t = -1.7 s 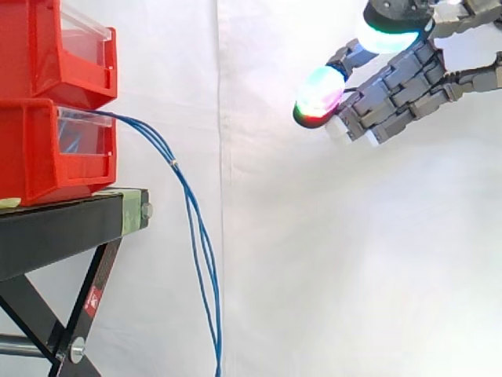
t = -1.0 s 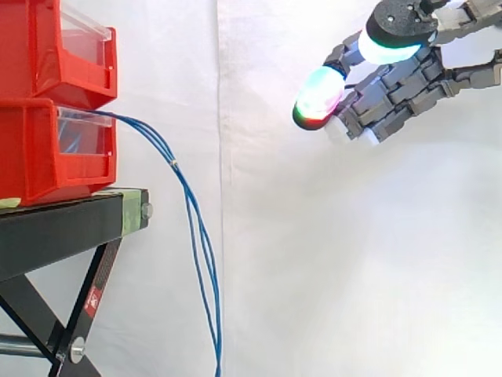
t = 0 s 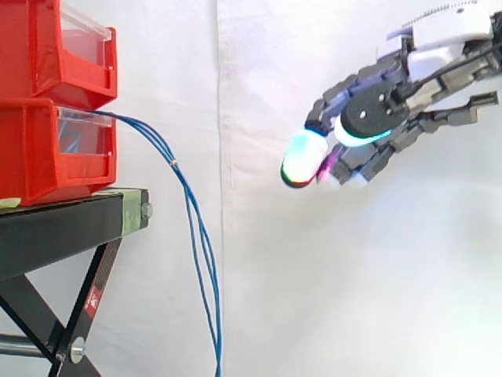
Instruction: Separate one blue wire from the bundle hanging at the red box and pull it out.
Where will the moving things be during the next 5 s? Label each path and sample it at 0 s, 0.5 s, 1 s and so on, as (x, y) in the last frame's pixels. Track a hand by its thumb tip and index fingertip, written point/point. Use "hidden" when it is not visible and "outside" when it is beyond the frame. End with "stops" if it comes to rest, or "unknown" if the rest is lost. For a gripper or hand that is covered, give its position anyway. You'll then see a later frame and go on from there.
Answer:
blue wire with yellow mark: (197, 215) (195, 215) (194, 215) (192, 215) (188, 217) stops
blue wire: (190, 218) (188, 218) (186, 218) (184, 218) (179, 220) (173, 222) stops
blue wire: (198, 220) (196, 220) (194, 220) (192, 220) (187, 220) (181, 221) stops
five-fingered robot hand: (341, 135)/(292, 173) (289, 121)/(244, 163) (237, 108)/(196, 154) (184, 94)/(147, 145) (168, 141)/(134, 185) (152, 187)/(120, 226) (155, 178)/(124, 228) (162, 135)/(130, 196) (190, 135)/(152, 184) (190, 133)/(154, 179) (182, 124)/(147, 172)

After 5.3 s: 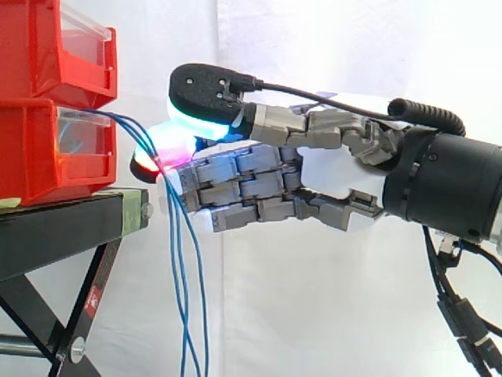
blue wire: (172, 221) (169, 223) (170, 223) (172, 221) (171, 221) (177, 217) (181, 217) (183, 216) (175, 220) (171, 224) (172, 225)
blue wire: (178, 220) (177, 221) (179, 221) (180, 220) (179, 220) (180, 215) (186, 215) (188, 215) (181, 218) (177, 222) (178, 223)
five-fingered robot hand: (175, 115)/(140, 163) (169, 157)/(132, 205) (166, 162)/(130, 204) (145, 142)/(111, 181) (139, 143)/(106, 180) (136, 141)/(104, 167) (138, 140)/(105, 169) (141, 137)/(107, 171) (138, 138)/(102, 176) (144, 157)/(109, 193) (147, 163)/(113, 199)

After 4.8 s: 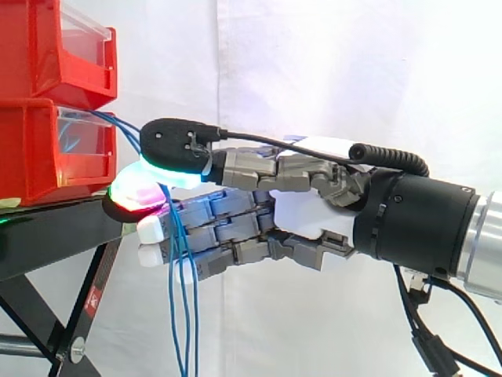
blue wire with yellow mark: (180, 221) (180, 221) (187, 217) (188, 213) (187, 210) (202, 221) (208, 227) (227, 203) (245, 198) (256, 192) (258, 187)
blue wire: (172, 225) (172, 225) (178, 220) (179, 216) (181, 214) (198, 220) (204, 225) (222, 200) (241, 196) (252, 192) (255, 188)
blue wire: (178, 223) (177, 223) (184, 218) (185, 215) (186, 212) (201, 222) (207, 227) (225, 202) (243, 197) (254, 193) (257, 188)
five-fingered robot hand: (147, 163)/(114, 200) (147, 163)/(112, 198) (143, 146)/(109, 179) (144, 138)/(106, 172) (145, 131)/(102, 167) (148, 148)/(103, 186) (149, 159)/(105, 198) (166, 135)/(128, 174) (178, 139)/(147, 178) (189, 145)/(163, 179) (196, 139)/(172, 178)

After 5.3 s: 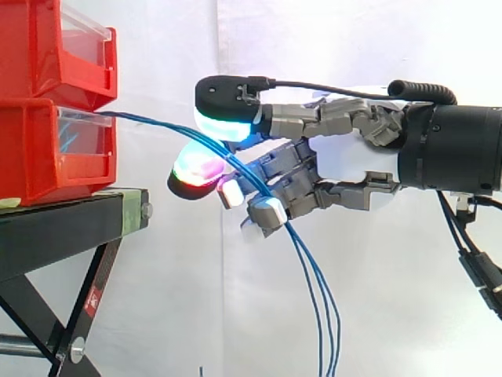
blue wire with yellow mark: (261, 185) (268, 174) (269, 167) stops
blue wire: (257, 186) (264, 174) (265, 168) stops
blue wire: (260, 186) (267, 174) (267, 168) stops
five-fingered robot hand: (201, 123)/(178, 177) (203, 119)/(183, 161) (202, 111)/(181, 154) (201, 110)/(180, 154) (200, 115)/(180, 154) (200, 118)/(180, 155) (201, 113)/(180, 155) (200, 115)/(179, 155) (200, 130)/(178, 153) (199, 112)/(177, 152) (197, 110)/(177, 152)

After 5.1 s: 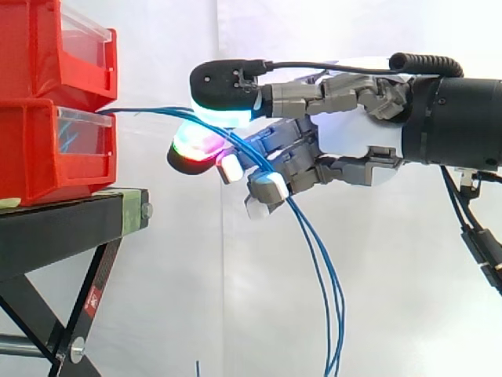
blue wire with yellow mark: (267, 167) (268, 167) (270, 168) (269, 168) (267, 167) (266, 168) (260, 169) (260, 169) (260, 170) (261, 170) (253, 166)
blue wire: (263, 167) (262, 167) (261, 167) (262, 167) (263, 168) (262, 168) (256, 170) (256, 171) (257, 172) (257, 172) (224, 192)
blue wire: (265, 167) (265, 167) (265, 167) (265, 167) (265, 167) (264, 168) (258, 169) (258, 170) (259, 171) (259, 171) (226, 191)
five-fingered robot hand: (197, 111)/(177, 152) (199, 124)/(177, 152) (202, 137)/(177, 152) (199, 124)/(177, 152) (197, 112)/(177, 152) (196, 120)/(177, 153) (198, 136)/(175, 150) (199, 125)/(173, 148) (197, 98)/(174, 150) (195, 106)/(175, 150) (194, 105)/(174, 146)

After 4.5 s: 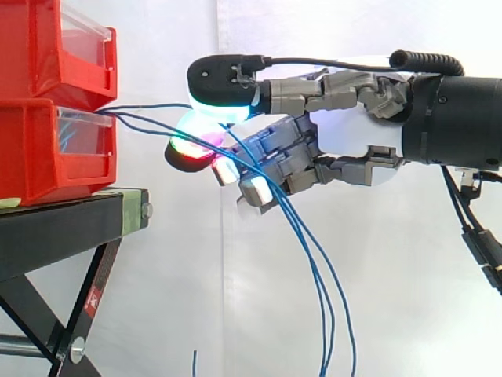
blue wire with yellow mark: (261, 170) (253, 166) (246, 161) (240, 159) (246, 174) (270, 184) (290, 183) (294, 165) stops
blue wire: (257, 172) (224, 192) (192, 212) (165, 228) (162, 228) (157, 230) (152, 233) (144, 236) stops
blue wire: (259, 171) (226, 191) (194, 210) (168, 226) (165, 227) (160, 231) (158, 232) stops
five-fingered robot hand: (195, 106)/(175, 150) (194, 105)/(174, 146) (194, 104)/(173, 143) (195, 106)/(173, 143) (204, 128)/(185, 166) (250, 166)/(233, 203) (293, 190)/(276, 226) (296, 168)/(275, 206) stops

